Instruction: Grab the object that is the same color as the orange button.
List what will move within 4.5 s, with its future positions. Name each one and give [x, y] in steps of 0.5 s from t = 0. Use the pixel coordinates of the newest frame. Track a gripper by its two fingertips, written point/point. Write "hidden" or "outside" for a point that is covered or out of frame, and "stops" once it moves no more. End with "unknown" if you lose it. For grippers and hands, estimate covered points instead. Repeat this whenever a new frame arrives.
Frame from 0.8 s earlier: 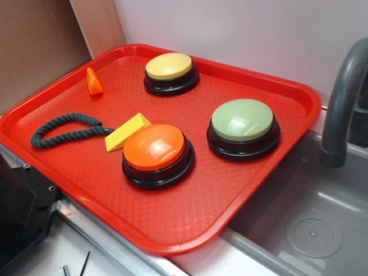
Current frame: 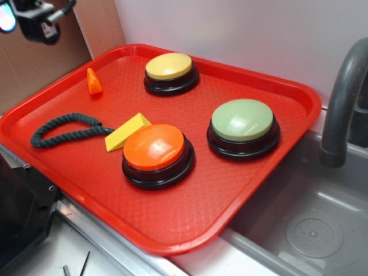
small orange toy carrot: [94, 82] [94, 82] [94, 82] [94, 82] [94, 82] [92, 83] [69, 52] [25, 20] [2, 7] [9, 1]
robot's right gripper: [7, 32]/[43, 40] [62, 46]/[103, 40] [70, 71]/[106, 57] [80, 88]/[116, 74] [87, 98]/[121, 84] [94, 98]/[114, 90] [87, 82]/[105, 77] [38, 29]/[58, 27] [18, 16]/[33, 10] [24, 1]/outside

